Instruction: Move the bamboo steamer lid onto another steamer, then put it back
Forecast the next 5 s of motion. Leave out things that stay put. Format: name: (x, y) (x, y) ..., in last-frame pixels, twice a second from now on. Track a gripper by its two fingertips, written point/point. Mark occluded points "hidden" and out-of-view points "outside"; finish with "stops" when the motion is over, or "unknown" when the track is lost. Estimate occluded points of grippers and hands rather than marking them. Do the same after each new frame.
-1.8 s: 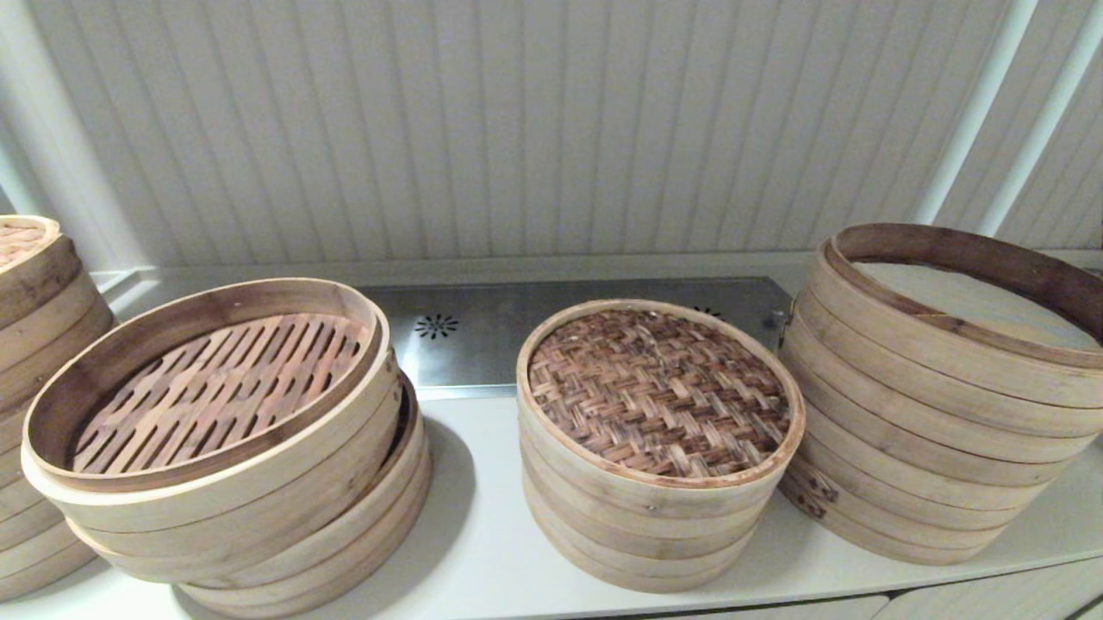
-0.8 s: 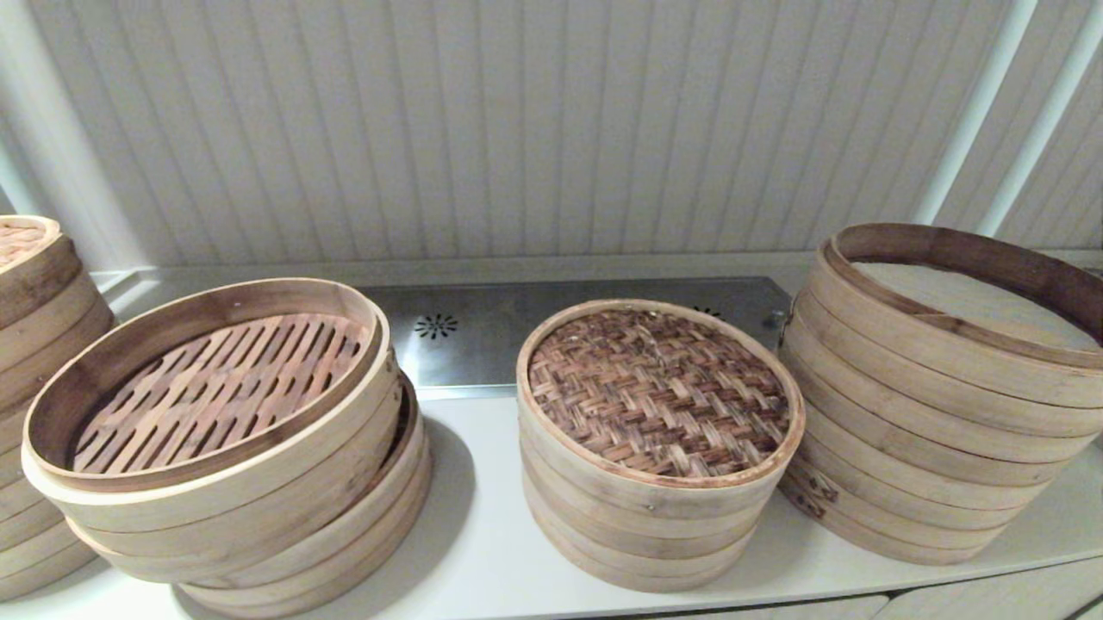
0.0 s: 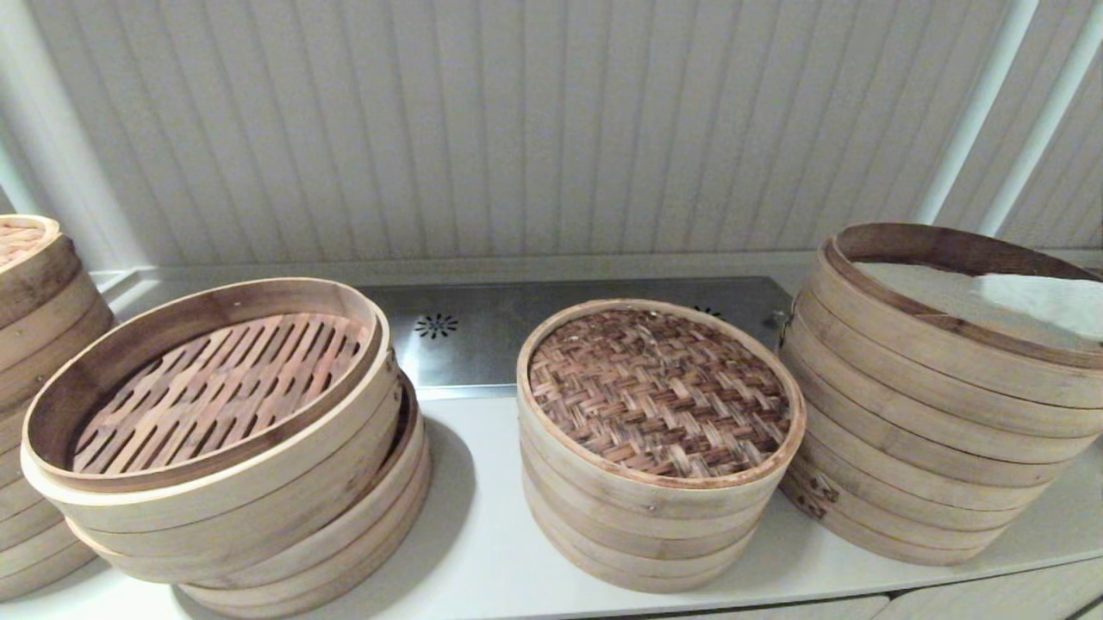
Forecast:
woven bamboo steamer lid: (660, 406) (660, 406) (660, 406) (660, 406) (660, 406) (660, 406) (660, 406) (665, 398) (685, 367) (715, 328) (805, 244)
robot's right gripper: (953, 287)/(956, 287) (750, 284)/(753, 283) (641, 338)/(687, 325) (607, 337)/(676, 319) (603, 352)/(678, 331) (633, 345)/(650, 340) (637, 347)/(642, 346) (639, 326)/(643, 325) (647, 299)/(652, 298) (677, 234)/(682, 233) (752, 130)/(758, 130)

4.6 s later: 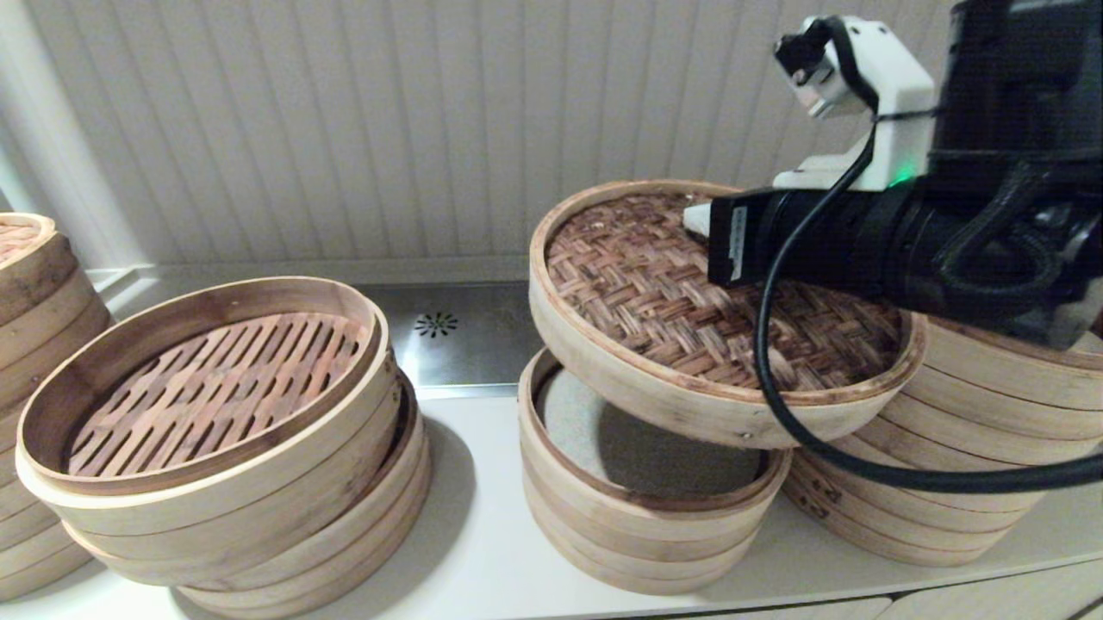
woven bamboo steamer lid: (724, 315) (825, 232) (915, 226) (964, 238) (986, 260) (987, 274) (985, 279) stops
robot's right gripper: (686, 214)/(692, 213) (775, 117)/(781, 117) (881, 123)/(888, 122) (950, 156)/(957, 156) (973, 181)/(979, 181) (971, 195)/(977, 196) (971, 210)/(977, 211) (983, 209)/(989, 210) (987, 204)/(993, 205) (980, 220)/(986, 221) (960, 210)/(1024, 216)

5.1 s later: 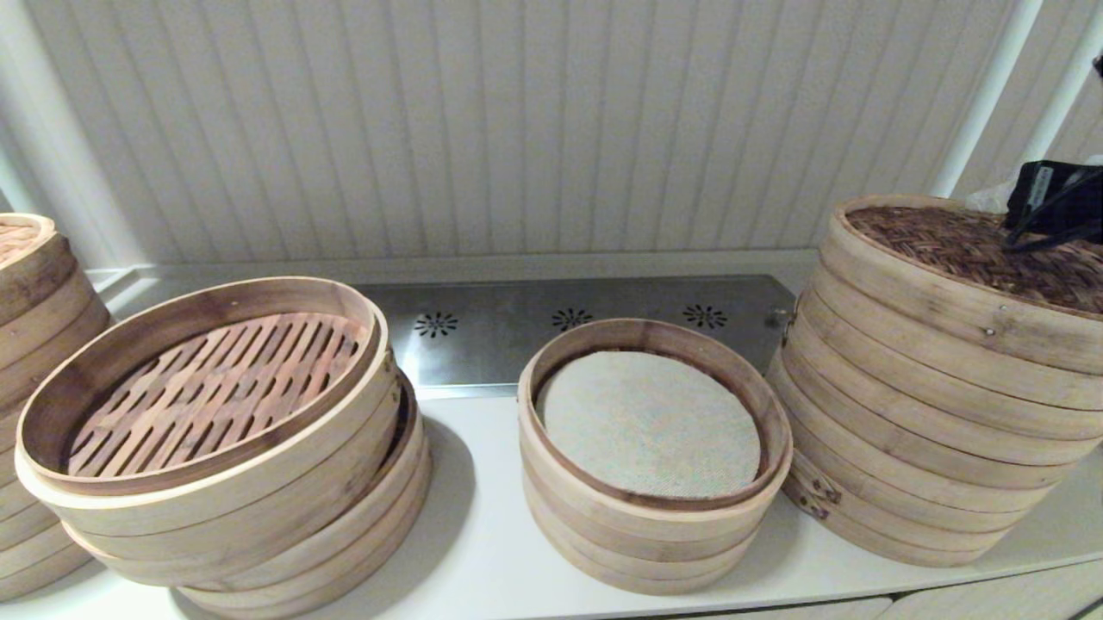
robot's right gripper: (961, 204)/(1032, 211) (1011, 149)/outside outside outside outside outside outside outside outside outside outside

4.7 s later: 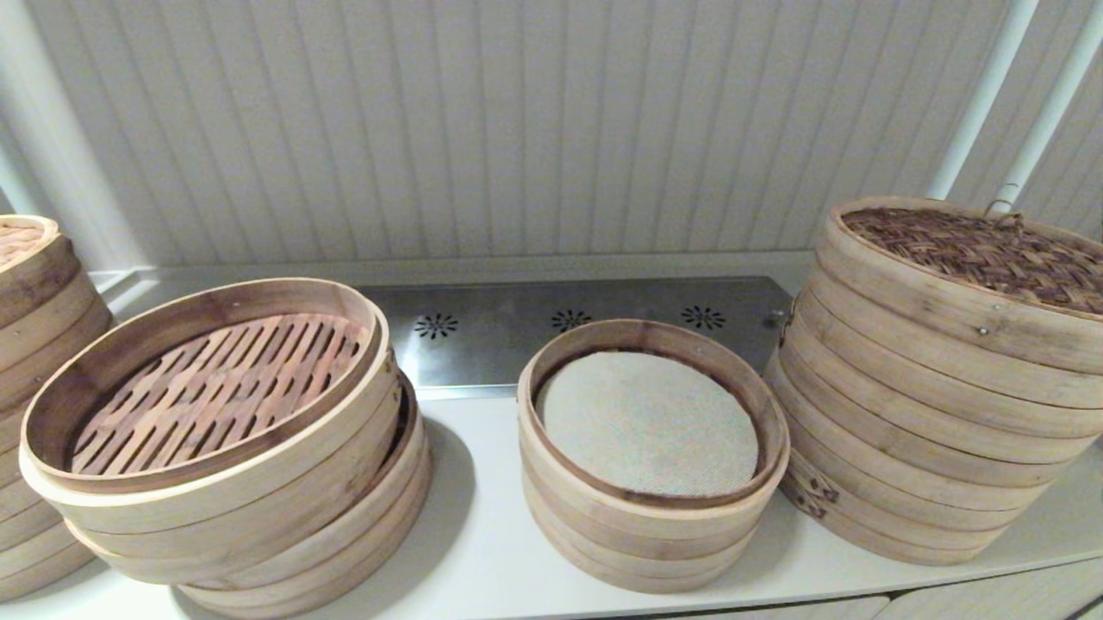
robot's right gripper: outside outside outside outside outside (1043, 141)/(1077, 144) (982, 159)/(1083, 166) (967, 177)/(1088, 190) (941, 195)/(1064, 216) (918, 198)/(1035, 223) (920, 203)/(1029, 227)

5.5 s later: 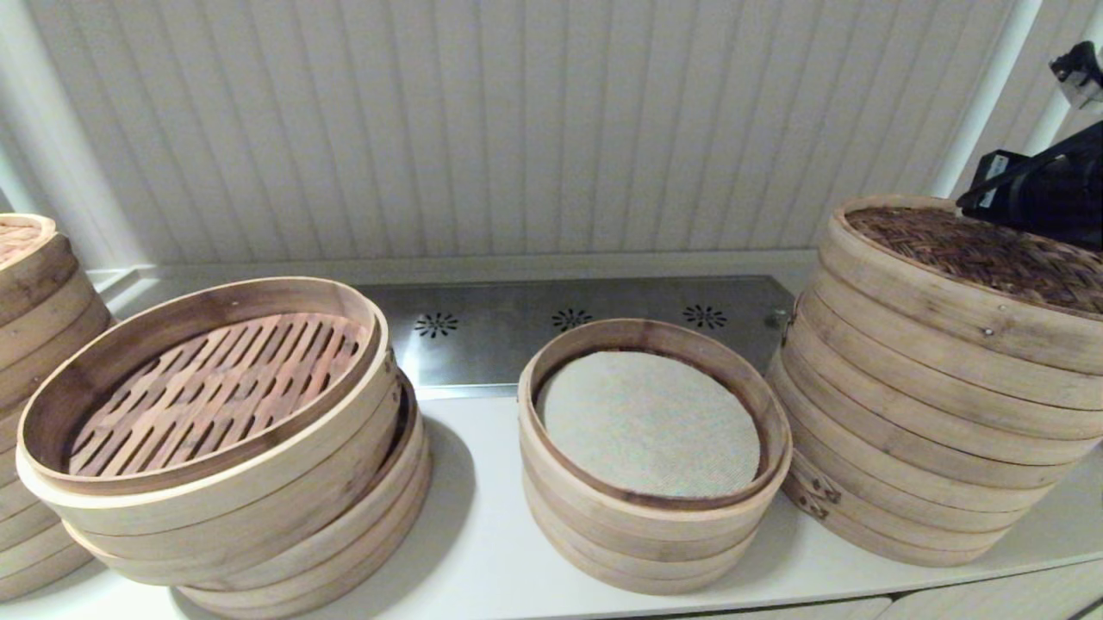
woven bamboo steamer lid: (989, 284) (989, 284) (989, 284) (995, 276) (991, 270) (980, 266) (952, 272) (904, 288) (867, 294) (825, 310) (769, 339)
robot's right gripper: (956, 215)/(981, 221) (963, 218)/(969, 219) (967, 211)/(973, 213) (973, 200)/(979, 201) (983, 187)/(989, 189) (975, 180)/(981, 181) (936, 174)/(941, 175) (845, 192)/(850, 193) (815, 172)/(820, 174) (778, 188)/(783, 189) (714, 212)/(719, 212)

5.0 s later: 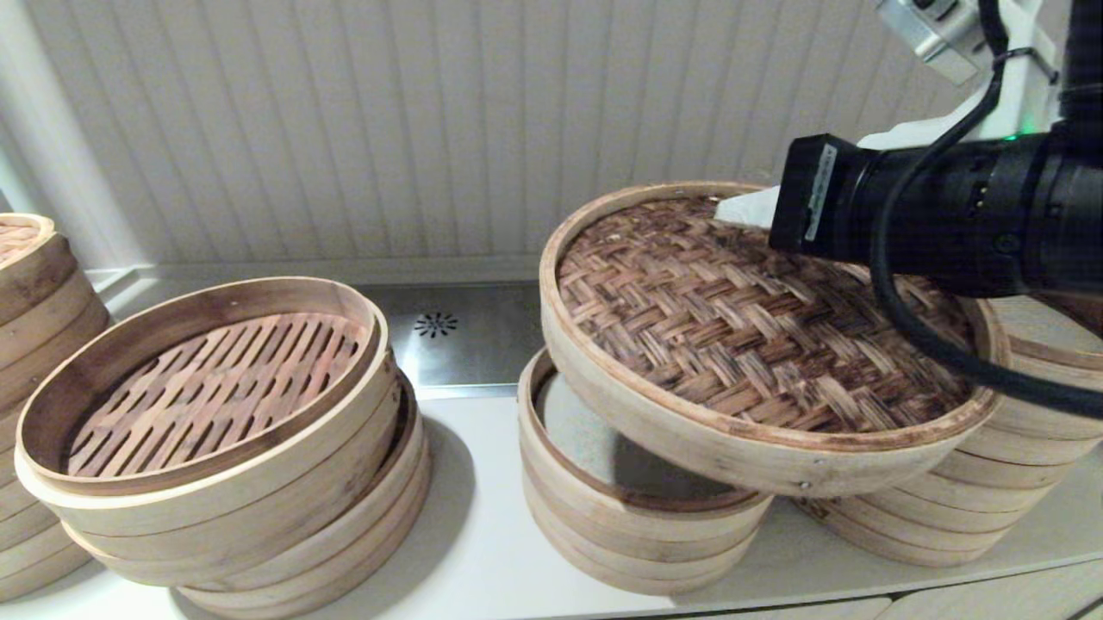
woven bamboo steamer lid: (769, 339) (715, 369) (669, 372) (659, 382) (662, 386) (670, 395) (665, 402) stops
robot's right gripper: (714, 212)/(719, 212) (671, 252)/(676, 252) (635, 274)/(639, 275) (642, 294)/(646, 294) (646, 310)/(650, 310) (650, 320)/(654, 321) (646, 319)/(650, 319) (643, 327)/(647, 327) (641, 331)/(645, 331) (636, 325)/(654, 325) (627, 301)/(690, 302)

